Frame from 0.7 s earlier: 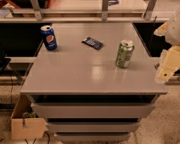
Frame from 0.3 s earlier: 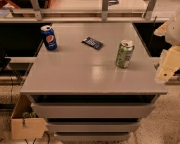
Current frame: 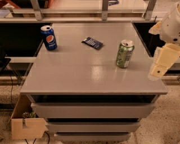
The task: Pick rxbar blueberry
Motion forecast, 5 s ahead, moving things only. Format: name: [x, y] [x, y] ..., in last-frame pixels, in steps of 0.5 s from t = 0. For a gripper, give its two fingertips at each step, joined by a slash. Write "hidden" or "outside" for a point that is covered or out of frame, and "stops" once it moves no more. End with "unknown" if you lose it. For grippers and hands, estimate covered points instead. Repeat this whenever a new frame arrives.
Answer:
robot gripper: [152, 78]/[149, 32] [131, 69]/[130, 27] [117, 62]/[118, 24] [108, 58]/[110, 23] [101, 55]/[104, 23] [94, 53]/[98, 25] [89, 52]/[94, 27] [84, 54]/[91, 29] [79, 55]/[88, 32] [78, 54]/[88, 34] [79, 52]/[85, 40]

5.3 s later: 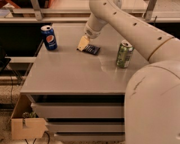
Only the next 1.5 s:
dark blue rxbar snack bar: [89, 49] [90, 47] [91, 40] [91, 32]
robot gripper: [80, 50]/[82, 46] [81, 48]/[83, 45] [82, 42]/[84, 38] [82, 33]/[84, 30]

